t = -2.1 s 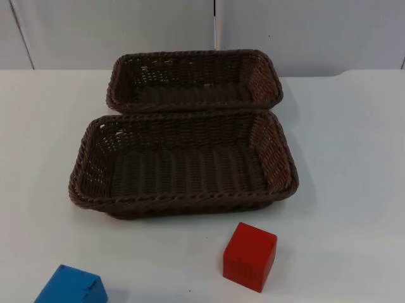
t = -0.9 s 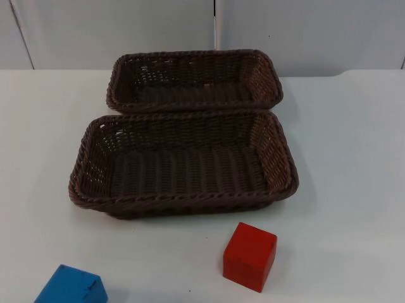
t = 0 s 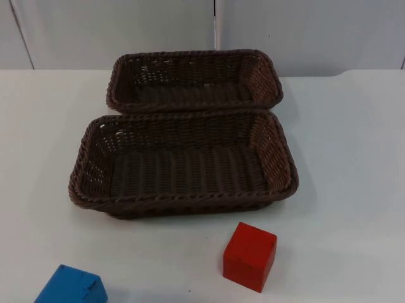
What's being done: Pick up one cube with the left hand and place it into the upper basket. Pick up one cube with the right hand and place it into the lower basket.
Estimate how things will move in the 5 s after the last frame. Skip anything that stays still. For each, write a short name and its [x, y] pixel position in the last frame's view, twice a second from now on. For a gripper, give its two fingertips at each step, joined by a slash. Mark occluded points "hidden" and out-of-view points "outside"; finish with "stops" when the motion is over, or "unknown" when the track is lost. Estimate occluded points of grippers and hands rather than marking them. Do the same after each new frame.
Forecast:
blue cube: [72, 294] [72, 294] [72, 294] [72, 294] [72, 294] [72, 294] [72, 294] [69, 284] [63, 257] [58, 210] [56, 145]
robot's left gripper: outside outside outside outside/[43, 223] [14, 248]/[83, 266] [28, 262]/[94, 278] [33, 292]/outside [39, 301]/outside [43, 300]/outside [44, 196]/[83, 200] [29, 141]/[69, 146]

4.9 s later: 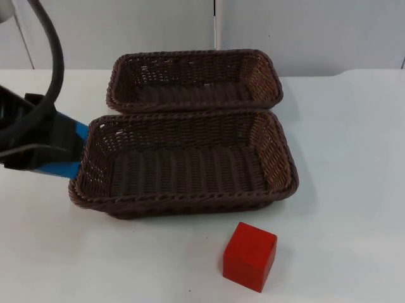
blue cube: [56, 146] [56, 144] [71, 118] [87, 91] [132, 74] [161, 59] [173, 68] [172, 79] [176, 81] stops
robot's left gripper: [29, 142]/[69, 147] [29, 139]/[69, 144] [31, 124]/[72, 128] [68, 84]/[106, 88] [131, 67]/[162, 71] [161, 57]/[187, 59] [172, 71]/[194, 72] [164, 84]/[186, 84] [160, 87]/[193, 86] [162, 52]/[197, 51] outside

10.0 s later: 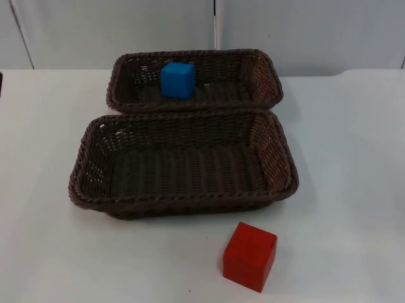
red cube: [250, 257] [250, 257] [250, 257] [250, 257] [250, 257] [250, 257] [250, 257] [250, 257] [247, 257] [247, 246] [254, 215]
robot's right gripper: outside outside outside [289, 251]/[360, 235] [248, 266]/[316, 257] [232, 269]/[287, 237] [227, 278]/[273, 236] [226, 287]/[265, 245] [233, 283]/[262, 251] [240, 275]/[263, 250] [255, 232]/[280, 202]

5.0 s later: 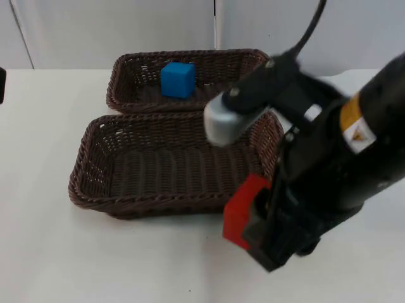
red cube: [254, 215] [258, 187] [247, 169] [228, 133] [207, 132] [189, 152] [181, 167] stops
robot's right gripper: [255, 232]/[280, 202] [258, 207]/[285, 178] [244, 193]/[273, 165] [226, 150]/[256, 127] [199, 127]/[228, 113] [175, 163]/[200, 148] [170, 179]/[194, 163] [163, 171]/[198, 150] [177, 113]/[217, 92] [184, 65]/[228, 45] [199, 82]/[243, 62]

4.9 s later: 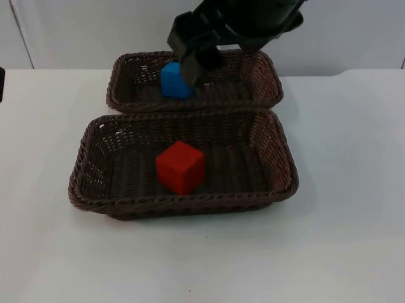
robot's right gripper: [193, 76]/[237, 56] [209, 106]/[252, 84] [201, 73]/[249, 54] outside outside outside outside outside outside outside outside

